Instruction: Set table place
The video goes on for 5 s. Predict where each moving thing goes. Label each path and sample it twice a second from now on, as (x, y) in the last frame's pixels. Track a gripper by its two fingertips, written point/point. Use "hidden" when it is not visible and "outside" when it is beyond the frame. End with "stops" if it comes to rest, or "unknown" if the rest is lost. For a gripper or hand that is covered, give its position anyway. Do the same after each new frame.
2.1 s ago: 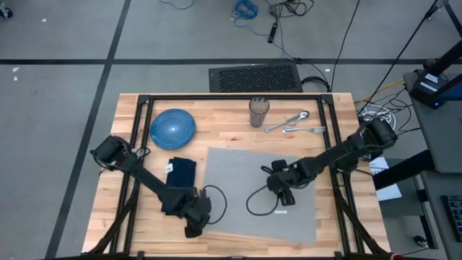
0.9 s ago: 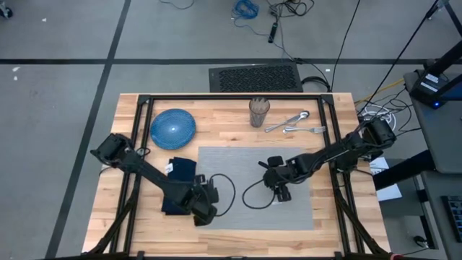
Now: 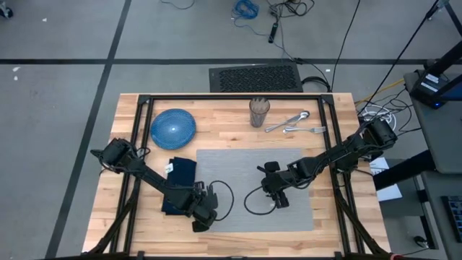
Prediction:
blue plate: (173, 129) (173, 129) (173, 129) (173, 129) (173, 129) (173, 129) (173, 129) (175, 128) (177, 127) (181, 127) (186, 129)
folded navy napkin: (179, 186) (179, 186) (179, 186) (179, 186) (179, 186) (179, 186) (179, 186) (178, 188) (177, 189) (176, 192) (174, 194)
robot's left gripper: (205, 206)/(205, 214) (212, 202)/(212, 211) (191, 166)/(193, 173) (188, 149)/(190, 156) (192, 139)/(197, 145) (190, 139)/(194, 145) (187, 134)/(191, 139) (186, 132)/(188, 135) (188, 135)/(188, 135) (188, 143)/(188, 143) (193, 145)/(193, 145)
robot's right gripper: (266, 195)/(263, 185) (261, 197)/(259, 186) (257, 205)/(253, 194) (259, 206)/(255, 195) stops

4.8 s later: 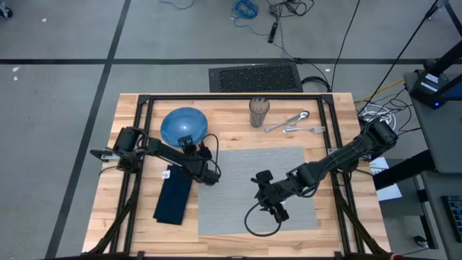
blue plate: (184, 127) (196, 135) (213, 151) (225, 166) (236, 176) (247, 185) stops
robot's left gripper: (191, 143)/(191, 143) (200, 151)/(200, 151) (211, 170)/(211, 170) (222, 186)/(222, 186) (238, 198)/(238, 198) (241, 205)/(241, 205) (241, 210)/(239, 213) (237, 204)/(235, 209) (220, 192)/(218, 197) (216, 185)/(214, 191) (220, 181)/(220, 186)
robot's right gripper: (260, 209)/(256, 198) (260, 209)/(256, 198) (261, 208)/(257, 197) (271, 209)/(269, 197) (285, 207)/(284, 194) (286, 207)/(285, 194) (286, 207)/(285, 194) (289, 206)/(289, 194) (297, 209)/(297, 198) stops

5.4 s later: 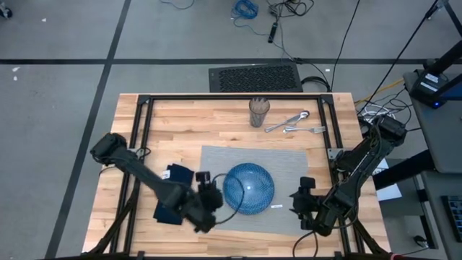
robot's left gripper: (219, 189)/(220, 196) (214, 205)/(216, 212) (211, 206)/(213, 213) (211, 206)/(213, 213) (211, 206)/(213, 213) (214, 203)/(216, 210) (219, 192)/(222, 199) (221, 158)/(223, 163) (226, 129)/(228, 135) (216, 117)/(217, 122) (208, 111)/(209, 116)
robot's right gripper: (289, 208)/(290, 196) (274, 195)/(276, 184) (273, 176)/(279, 165) (273, 176)/(279, 165) (273, 176)/(279, 165) (274, 179)/(279, 168) (275, 180)/(279, 169) (270, 167)/(274, 157) (266, 142)/(269, 132) (267, 129)/(268, 119) (279, 115)/(280, 104)

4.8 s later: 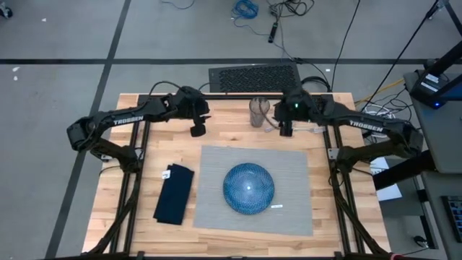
clear drinking glass: (258, 112) (258, 112) (258, 112) (258, 112) (258, 112) (258, 112) (258, 112) (258, 112) (249, 106) (240, 100) (236, 100)
robot's left gripper: (210, 112)/(211, 117) (208, 111)/(209, 116) (210, 119)/(211, 125) (207, 130)/(207, 135) (209, 131)/(210, 136) (215, 134)/(215, 140) (215, 137)/(216, 142) stops
robot's right gripper: (272, 117)/(273, 107) (291, 123)/(293, 114) (300, 133)/(304, 125) (299, 134)/(303, 125) (284, 127)/(286, 118) (270, 116)/(270, 106) (261, 116)/(260, 108) (259, 118)/(258, 113) (254, 107)/(254, 107) (245, 106)/(245, 106) (241, 106)/(241, 106)

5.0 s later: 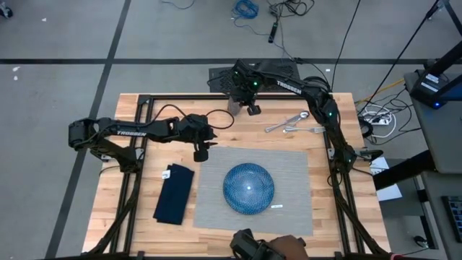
robot's right gripper: (241, 106)/(241, 106) (239, 111)/(237, 106) (239, 104)/(237, 98) (271, 114)/(271, 108) (296, 125)/(297, 120) (303, 131)/(305, 125) stops

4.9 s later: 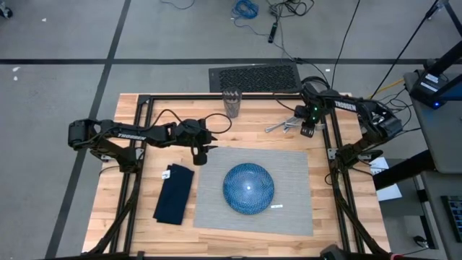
silver fork: (305, 126) (305, 128) (305, 133) (297, 140) (279, 152) (256, 164) (237, 172) (219, 176) (207, 182) (207, 184) (210, 185)
robot's left gripper: (218, 141)/(218, 147) (218, 141)/(218, 147) (218, 141)/(218, 147) (217, 141)/(217, 147) (208, 126)/(209, 132) (183, 124)/(186, 130) (182, 137)/(184, 142) (184, 139)/(186, 144) (183, 136)/(185, 141) (179, 156)/(180, 161) (169, 173)/(171, 177)
robot's right gripper: (305, 129)/(306, 126) (305, 130)/(305, 130) (307, 134)/(307, 134) (300, 139)/(300, 139) (279, 151)/(279, 151) (259, 163)/(259, 163) (239, 168)/(239, 168) (220, 171)/(220, 171) (204, 178)/(204, 178) (203, 178)/(203, 178) (208, 181)/(208, 181)

